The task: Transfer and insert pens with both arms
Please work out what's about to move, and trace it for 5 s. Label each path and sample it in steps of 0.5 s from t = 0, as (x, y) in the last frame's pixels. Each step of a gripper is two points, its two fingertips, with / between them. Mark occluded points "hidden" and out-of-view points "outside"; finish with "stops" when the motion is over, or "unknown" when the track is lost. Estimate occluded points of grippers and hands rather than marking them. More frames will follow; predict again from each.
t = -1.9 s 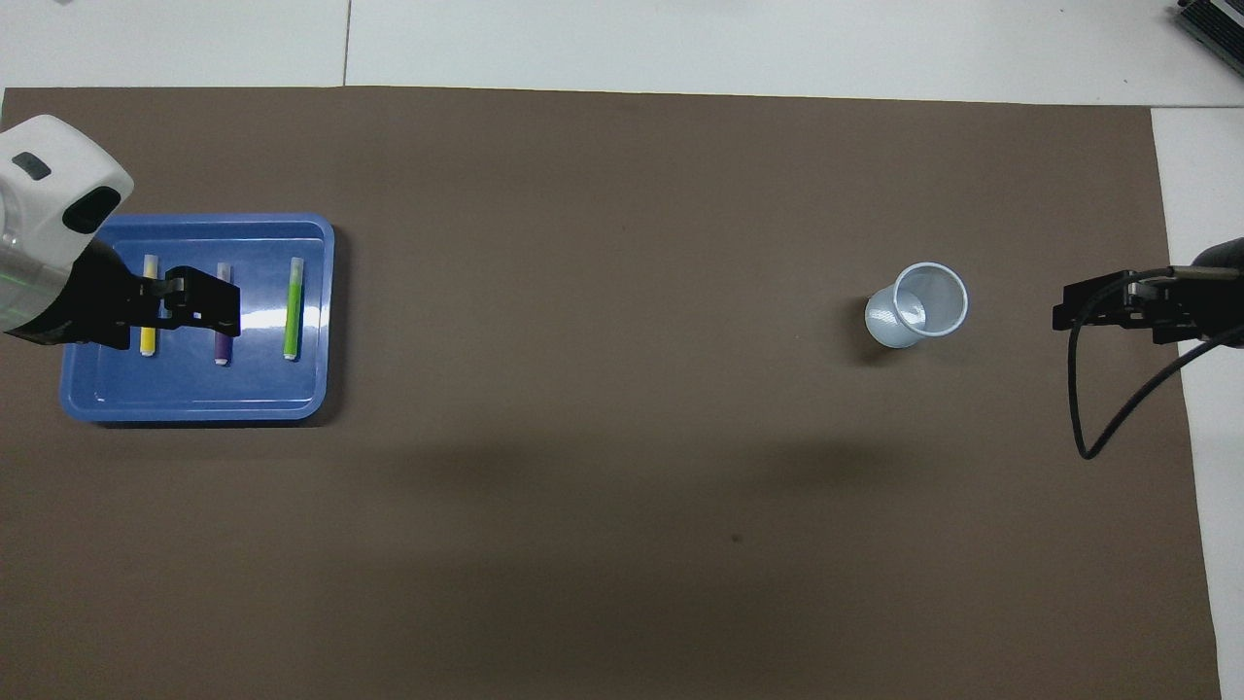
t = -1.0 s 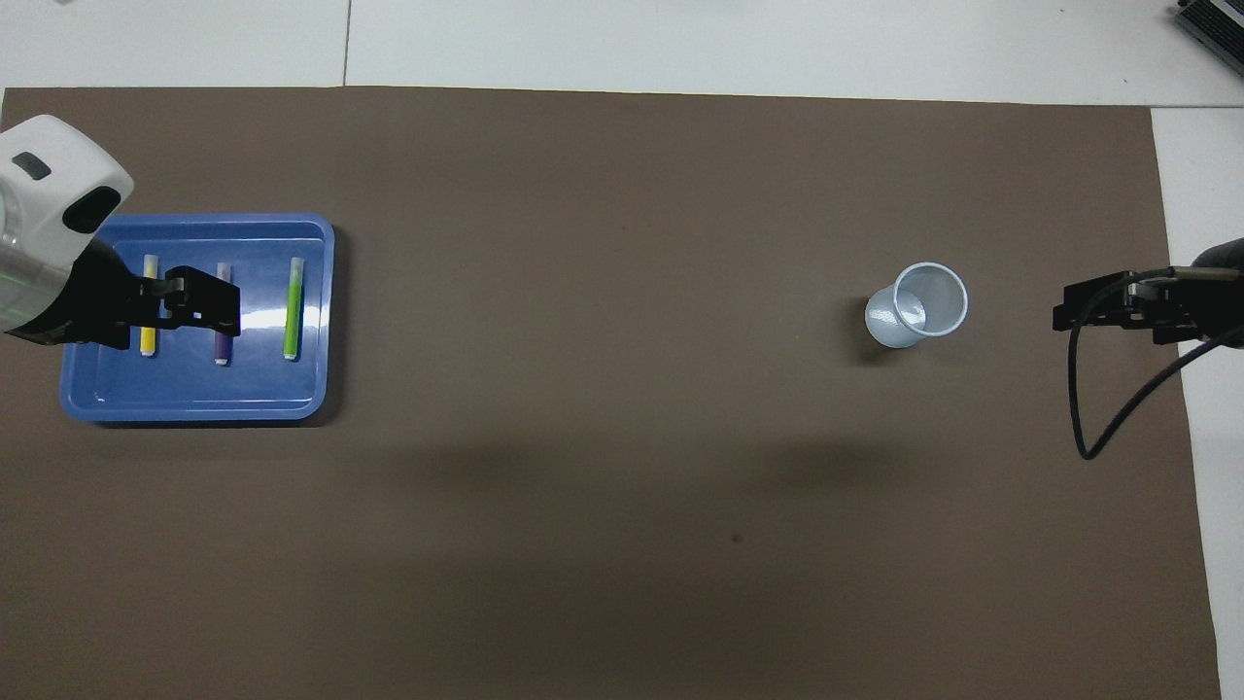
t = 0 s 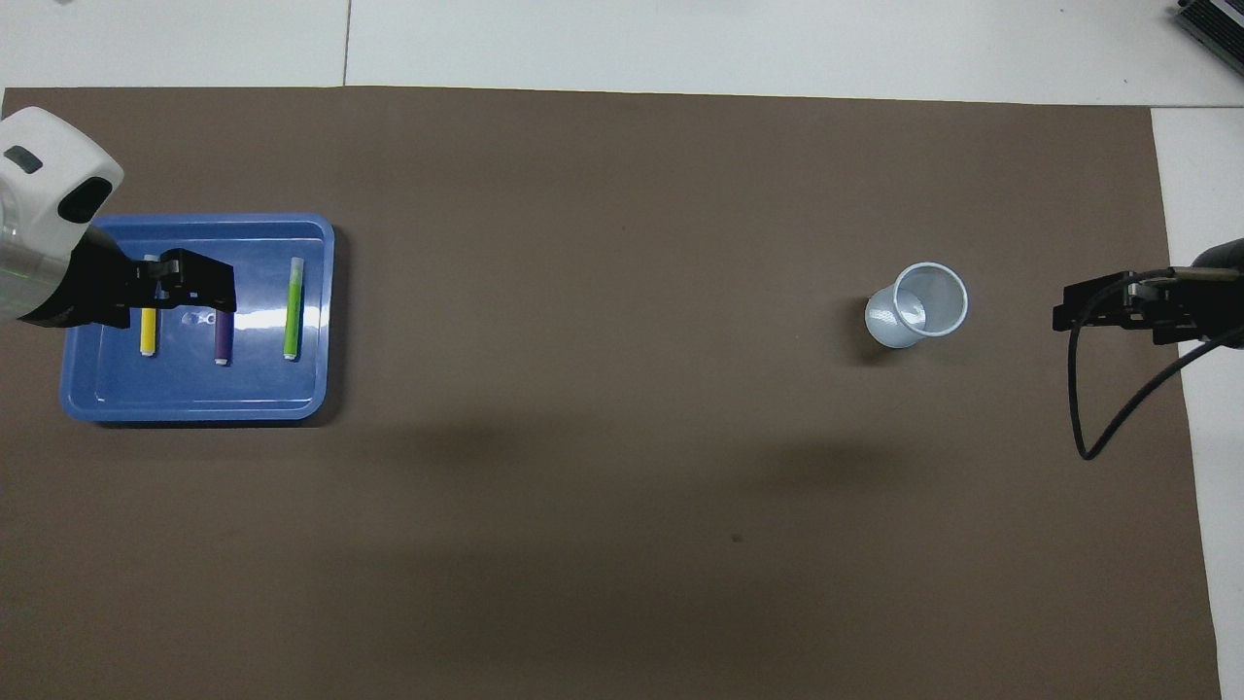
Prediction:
robot's left gripper: (225, 298)/(126, 314) (214, 298)/(116, 324) (189, 288)/(93, 322) (195, 270)/(104, 296) (231, 258)/(152, 277) (265, 263)/(191, 276) (298, 279)/(227, 286) (305, 289)/(238, 296) (310, 294)/(247, 301) (310, 295)/(253, 300) (305, 297)/(273, 300)
robot's right gripper: (1155, 332)/(1061, 319) (1155, 332)/(1061, 319) (1154, 332)/(1059, 320) (1153, 332)/(1059, 320) (1153, 332)/(1059, 320) (1153, 333)/(1058, 320) (1152, 333)/(1058, 320) (1152, 334)/(1057, 320) (1149, 338)/(1055, 325) (1144, 351)/(1050, 338) (1143, 355)/(1050, 341)

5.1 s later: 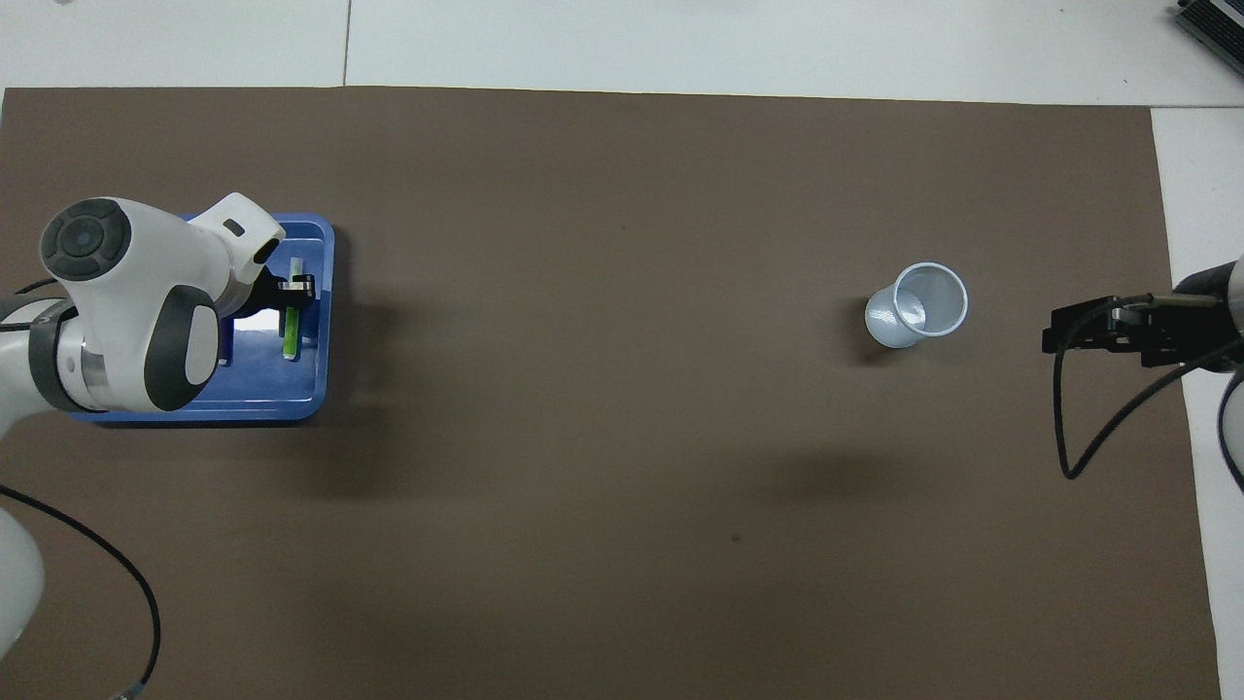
green pen: (293, 309) (286, 311) (264, 289) (261, 276) (314, 268) (403, 281) (538, 299) (646, 265) (719, 255) (780, 284) (818, 307)
robot's left gripper: (302, 297)/(281, 299) (295, 300)/(283, 301) (269, 279)/(256, 281) (263, 255)/(251, 260) (302, 246)/(291, 257) (389, 267)/(383, 281) (517, 289)/(516, 305) (637, 269)/(643, 286) (665, 245)/(672, 261) (748, 287)/(754, 305) (781, 302)/(787, 319)
robot's right gripper: (1143, 355)/(1050, 342) (1142, 359)/(1048, 346) (1142, 360)/(1049, 347) (1146, 367)/(1052, 355) (1140, 374)/(1046, 365) (1044, 354)/(983, 332) (947, 304)/(893, 281) (881, 284)/(824, 265) (871, 301)/(813, 285) (887, 303)/(825, 292) (884, 302)/(830, 295)

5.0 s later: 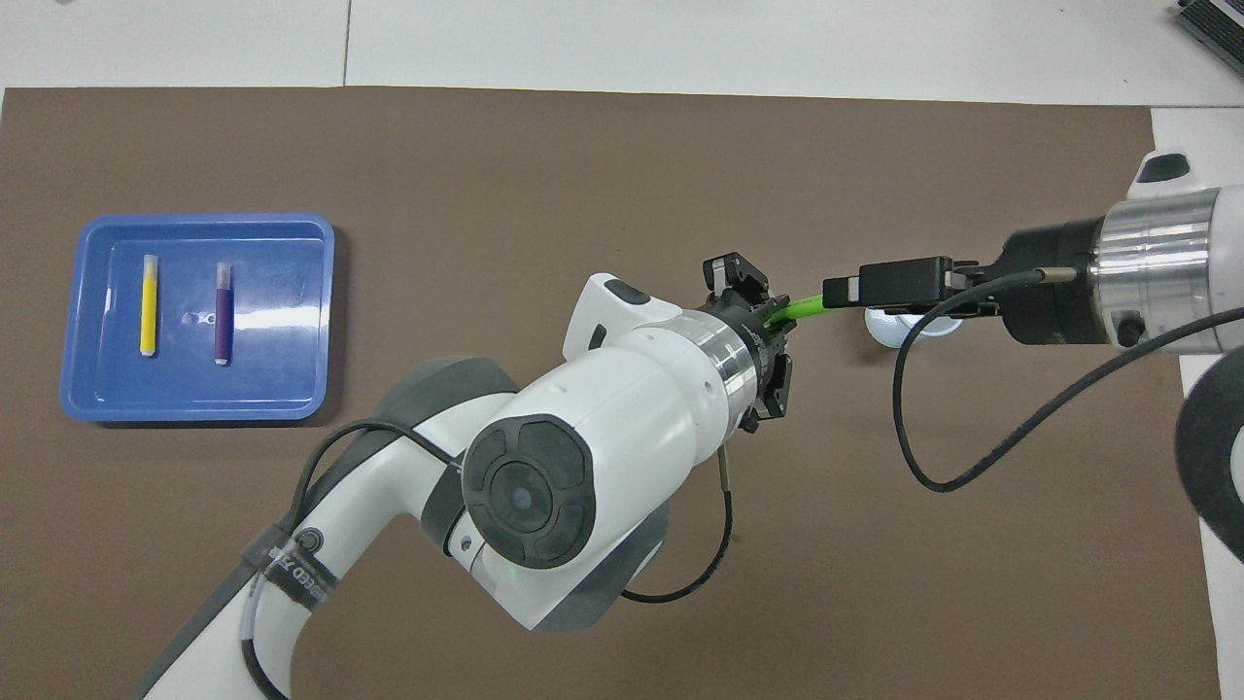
green pen: (816, 305) (833, 320) (838, 321) (838, 319) (838, 318) (838, 317) (839, 319) (905, 318) (963, 308) (967, 295) (948, 288)
robot's left gripper: (780, 300)/(785, 317) (795, 313)/(800, 331) (803, 312)/(808, 330) (803, 311)/(809, 329) (806, 307)/(812, 324) (806, 306)/(812, 323) (782, 273)/(795, 309) (673, 208)/(685, 243) (586, 210)/(584, 252) (496, 236)/(478, 275) (375, 227)/(342, 265)
robot's right gripper: (886, 302)/(830, 295) (884, 303)/(841, 300) (879, 306)/(844, 304) (871, 306)/(847, 305) (862, 306)/(847, 305) (862, 306)/(847, 305) (882, 304)/(866, 303) (943, 301)/(926, 303) (1018, 293)/(1001, 297) (1000, 275)/(985, 278) (985, 266)/(969, 270)

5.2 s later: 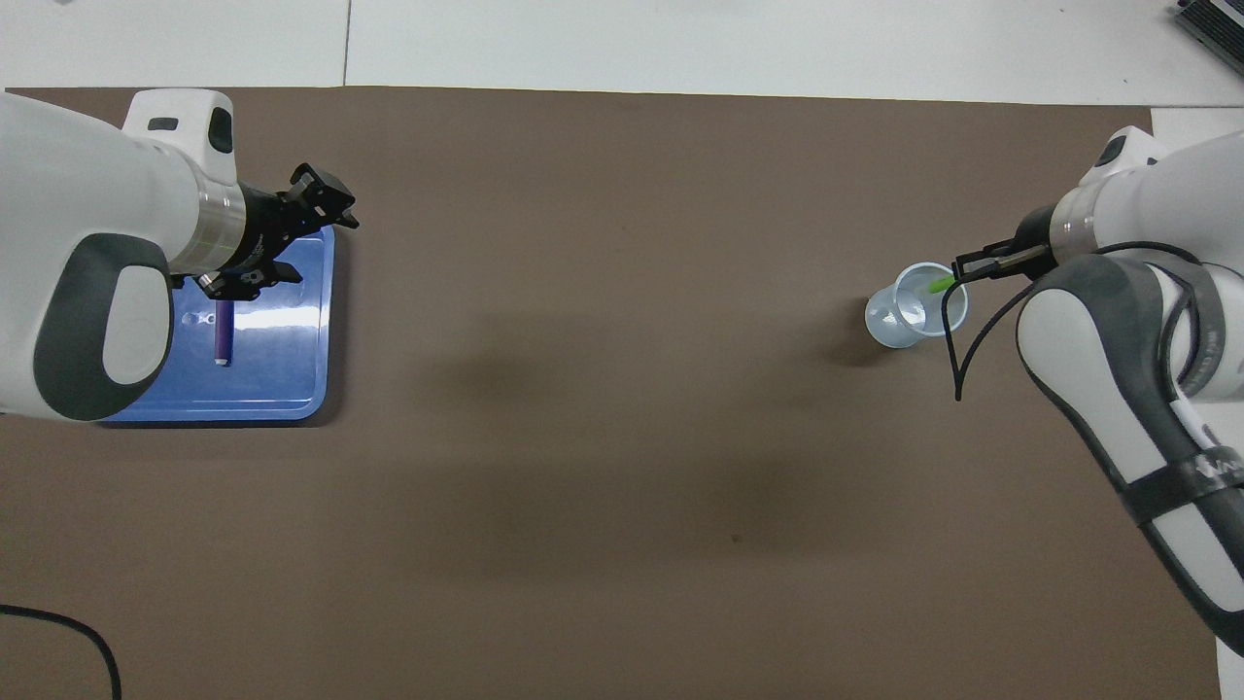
green pen: (941, 286) (919, 291) (912, 312) stops
purple pen: (224, 315) (224, 315) (224, 315) (224, 315) (224, 315) (224, 315) (224, 315) (228, 314) (236, 313) (247, 308) (260, 300)
robot's left gripper: (343, 218)/(292, 268) (273, 233)/(197, 267) (237, 265)/(156, 278) (238, 279)/(163, 281) (240, 276)/(168, 280) (251, 288)/(187, 293) (257, 298)/(200, 302) (247, 300)/(225, 301) (244, 300)/(232, 301) (242, 293)/(230, 295) (259, 277)/(248, 283)
robot's right gripper: (972, 266)/(958, 269) (992, 261)/(934, 273) (1050, 255)/(972, 270) (1108, 288)/(1019, 305) (1108, 328)/(1018, 341) (1120, 328)/(1030, 339) (1121, 328)/(1031, 339) (1121, 328)/(1031, 339) (1121, 328)/(1031, 339) (1137, 333)/(1047, 341) (1139, 336)/(1049, 344)

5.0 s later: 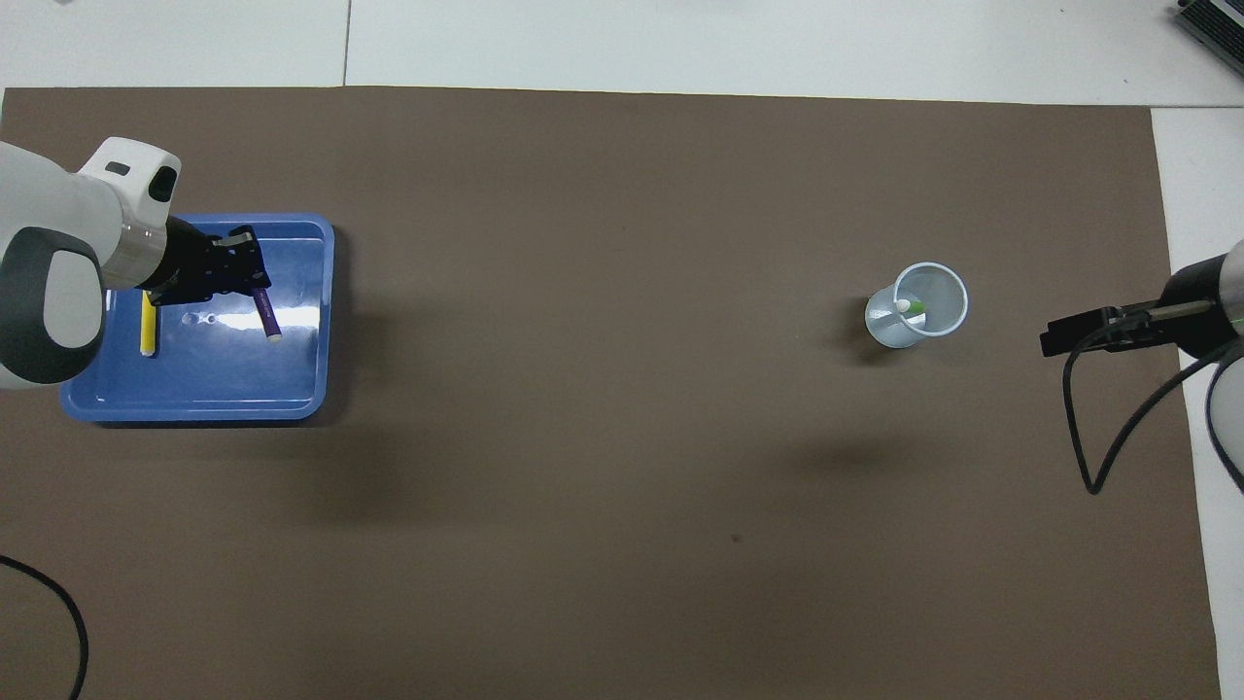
purple pen: (260, 299) (401, 313) (541, 317) (655, 308) (772, 309) (815, 313) (824, 305) (820, 310) (818, 311) (815, 311) (882, 314)
robot's left gripper: (263, 277)/(251, 283) (397, 290)/(388, 300) (546, 301)/(542, 315) (625, 277)/(627, 292) (744, 299)/(747, 316) (789, 299)/(793, 315) (795, 292)/(799, 309) (793, 296)/(796, 312) (793, 297)/(797, 314) (789, 282)/(800, 329) (714, 237)/(739, 328)
robot's right gripper: (1139, 336)/(1049, 344) (1169, 334)/(1079, 350) (1107, 333)/(1030, 347) (1005, 330)/(956, 328) (914, 288)/(861, 286) (883, 294)/(834, 294) (856, 296)/(824, 296) (846, 296)/(828, 296) (840, 297)/(829, 297) (848, 295)/(837, 295) (902, 296)/(890, 297)

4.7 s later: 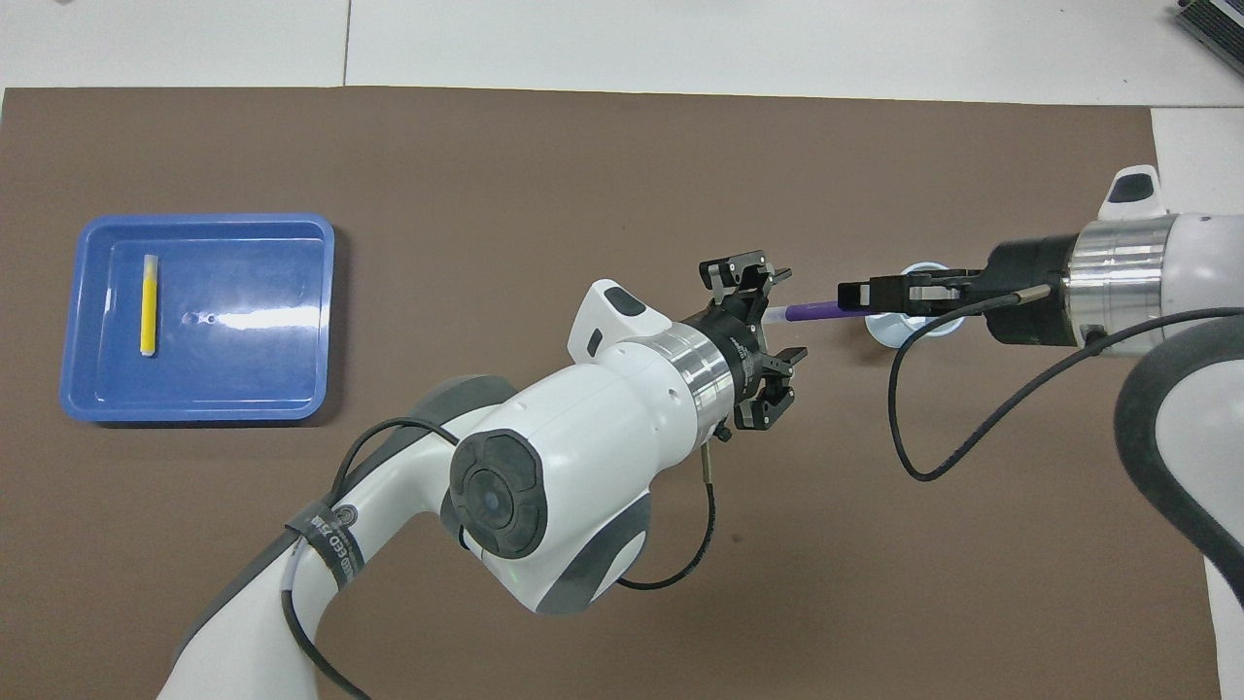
purple pen: (814, 311) (914, 315) (992, 306) (963, 293) (931, 307) stops
robot's left gripper: (782, 271)/(797, 341) (663, 220)/(690, 309) (576, 199)/(583, 290) (484, 193)/(468, 278) (364, 197)/(326, 271) (241, 217)/(180, 274) (204, 233)/(132, 279) (172, 262)/(90, 270) (175, 284)/(102, 289) (185, 299)/(117, 306) (179, 307)/(112, 310)
robot's right gripper: (854, 296)/(843, 296) (950, 297)/(938, 300) (1029, 288)/(1014, 292) (989, 272)/(976, 276) (1007, 265)/(954, 280) (1134, 270)/(1052, 293) (1144, 313)/(1053, 325) (1106, 330)/(1012, 333) (1127, 333)/(1033, 333) (1127, 341)/(1033, 344) (1138, 343)/(1047, 352)

